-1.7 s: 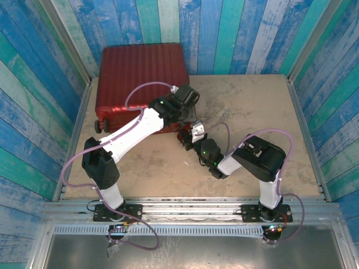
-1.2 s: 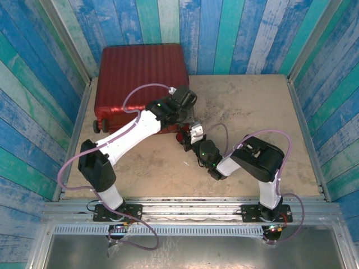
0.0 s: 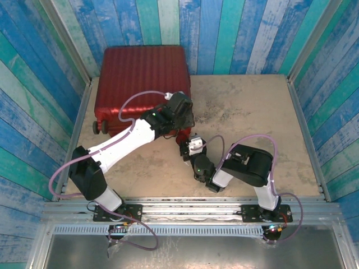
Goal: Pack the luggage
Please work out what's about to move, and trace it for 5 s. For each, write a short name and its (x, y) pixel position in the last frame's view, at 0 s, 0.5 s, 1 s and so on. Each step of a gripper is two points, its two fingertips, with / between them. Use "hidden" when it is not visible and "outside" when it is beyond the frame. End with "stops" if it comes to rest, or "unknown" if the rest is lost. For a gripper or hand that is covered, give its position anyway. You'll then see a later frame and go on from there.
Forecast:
red hard-shell suitcase: (144, 95) (152, 94) (159, 93) (161, 93) (162, 93) (162, 93) (158, 95) (148, 99) (152, 98) (155, 97) (155, 96)
robot's left gripper: (183, 117)/(193, 116) (197, 114)/(206, 111) (207, 113)/(216, 110) (210, 114)/(218, 110) (210, 114)/(218, 110) (210, 114)/(218, 110) (203, 115)/(212, 112) (179, 127)/(188, 126) (186, 127)/(195, 125) (197, 122)/(206, 119) (198, 120)/(206, 117)
robot's right gripper: (181, 138)/(195, 134) (187, 137)/(207, 133) (195, 133)/(214, 129) (200, 126)/(218, 123) (197, 126)/(212, 123) (204, 124)/(205, 123) (202, 128)/(202, 128) (205, 130)/(205, 130) (187, 149)/(199, 141) (190, 139)/(204, 135) (193, 133)/(199, 132)

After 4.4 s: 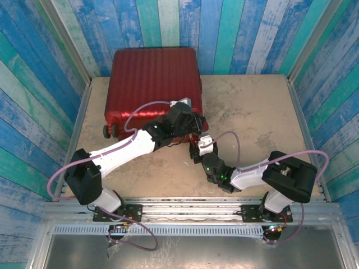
robot's left gripper: (197, 122)/(205, 119) (197, 121)/(206, 118) (198, 122)/(206, 119) (194, 124)/(202, 122) (193, 124)/(202, 122) (191, 123)/(200, 121) (191, 123)/(200, 121) (189, 121)/(198, 120) stops
robot's right gripper: (191, 140)/(205, 136) (190, 134)/(200, 132) (199, 136)/(199, 136) (195, 141)/(206, 136) (190, 137)/(199, 133) (189, 135)/(197, 130) (188, 144)/(195, 139) (185, 144)/(192, 138) (185, 146)/(193, 137) (182, 144)/(188, 135) (180, 143)/(186, 135)

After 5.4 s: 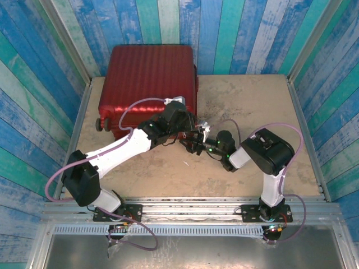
red hard-shell suitcase: (150, 94) (150, 94) (151, 94) (152, 95) (153, 96) (154, 98) (155, 103) (155, 103) (157, 100) stops
robot's left gripper: (187, 120)/(196, 118) (187, 120)/(196, 118) (189, 119)/(198, 118) (187, 123)/(195, 122) (179, 130)/(187, 129) (177, 132)/(184, 132) (163, 140)/(170, 143) (152, 139)/(160, 143) (158, 132)/(166, 135) (158, 132)/(165, 136) (153, 133)/(162, 138)
robot's right gripper: (180, 141)/(185, 135) (181, 136)/(185, 134) (183, 133)/(183, 133) (185, 137)/(185, 137) (184, 143)/(184, 143) (186, 146)/(186, 146) (199, 146)/(200, 146) (195, 152)/(202, 147) (177, 156)/(191, 149) (163, 150)/(179, 143) (179, 145)/(179, 145)

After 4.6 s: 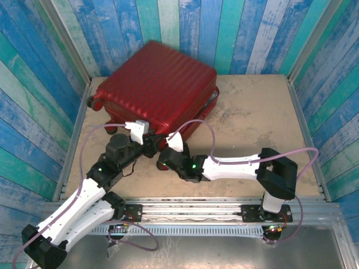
red hard-shell suitcase: (156, 99) (156, 99) (158, 99) (159, 99) (159, 99) (158, 98) (158, 98) (158, 98) (162, 92) stops
robot's left gripper: (156, 132)/(164, 135) (153, 135)/(161, 140) (156, 137)/(164, 142) (159, 135)/(167, 139) (159, 135)/(167, 139) (158, 134)/(166, 139) (155, 135)/(163, 141) (151, 138)/(158, 146) (153, 144)/(158, 153) (171, 124)/(184, 133) (180, 126)/(193, 130)
robot's right gripper: (164, 148)/(178, 143) (187, 143)/(187, 143) (177, 156)/(187, 149) (168, 155)/(183, 149) (172, 148)/(178, 147) (175, 147)/(175, 147) (174, 147)/(174, 147) (178, 144)/(178, 144) (200, 128)/(200, 128) stops

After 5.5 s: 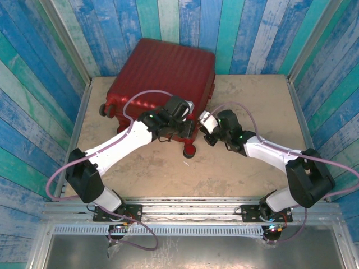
red hard-shell suitcase: (163, 92) (163, 96) (163, 99) (161, 103) (157, 106) (153, 108) (151, 109) stops
robot's left gripper: (185, 127)/(194, 129) (179, 131)/(187, 136) (167, 137)/(175, 144) (156, 141)/(162, 150) (142, 146)/(147, 156) (141, 147)/(145, 156) (142, 149)/(148, 158) (108, 129)/(132, 140) (92, 133)/(114, 124) (98, 149)/(111, 137) (90, 126)/(103, 117)
robot's right gripper: (201, 129)/(201, 128) (201, 127)/(201, 126) (210, 119)/(210, 119) (229, 97)/(230, 97) (219, 99)/(219, 99) (206, 92)/(206, 92) (198, 87)/(198, 87) (202, 85)/(209, 81) (205, 70)/(212, 66) (200, 78)/(202, 77) (197, 108)/(198, 107)

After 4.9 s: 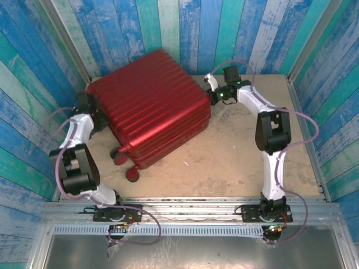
red hard-shell suitcase: (150, 108) (151, 114) (159, 115) (159, 115) (159, 115) (159, 115) (159, 115) (157, 113) (156, 112) stops
robot's left gripper: (92, 133)/(106, 123) (92, 93)/(108, 86) (89, 85)/(111, 79) (110, 119)/(130, 115) (115, 117)/(132, 113) (149, 112)/(162, 111) (166, 114)/(166, 114) (166, 116)/(166, 116) (165, 115)/(165, 115) (165, 112)/(165, 112) (161, 117)/(161, 117)
robot's right gripper: (197, 100)/(198, 99) (194, 138)/(196, 136) (209, 148)/(217, 141) (197, 152)/(203, 143) (195, 152)/(199, 146) (198, 149)/(198, 148) (200, 148)/(200, 148) (203, 143)/(203, 143) (206, 139)/(206, 138) (207, 132)/(207, 132) (206, 131)/(206, 130)

